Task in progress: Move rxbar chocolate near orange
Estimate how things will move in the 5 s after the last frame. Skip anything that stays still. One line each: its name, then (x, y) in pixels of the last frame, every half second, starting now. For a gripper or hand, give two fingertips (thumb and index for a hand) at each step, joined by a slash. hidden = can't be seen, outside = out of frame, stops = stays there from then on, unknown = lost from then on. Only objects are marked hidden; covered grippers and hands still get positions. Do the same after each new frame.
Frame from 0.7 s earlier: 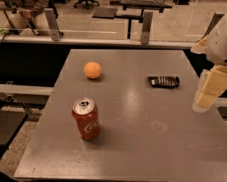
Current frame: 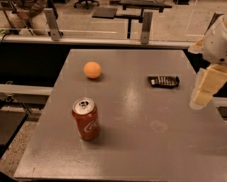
black rxbar chocolate bar: (164, 82) (164, 82) (164, 82) (164, 82) (164, 82) (164, 82) (164, 83) (159, 84) (143, 81) (127, 80) (119, 79)
robot gripper with yellow fingers: (195, 106)/(189, 50) (185, 98)/(181, 52) (177, 95)/(174, 56) (171, 95)/(169, 61) (169, 97)/(167, 64) (165, 92)/(164, 73) (165, 90)/(164, 76) (160, 88)/(158, 77) (144, 85)/(142, 75) (129, 82)/(127, 74) (121, 81)/(119, 73)
human hand: (17, 12)/(17, 15) (16, 11)/(16, 15) (15, 12)/(15, 15) (15, 12)/(15, 15) (15, 13)/(15, 16) stops

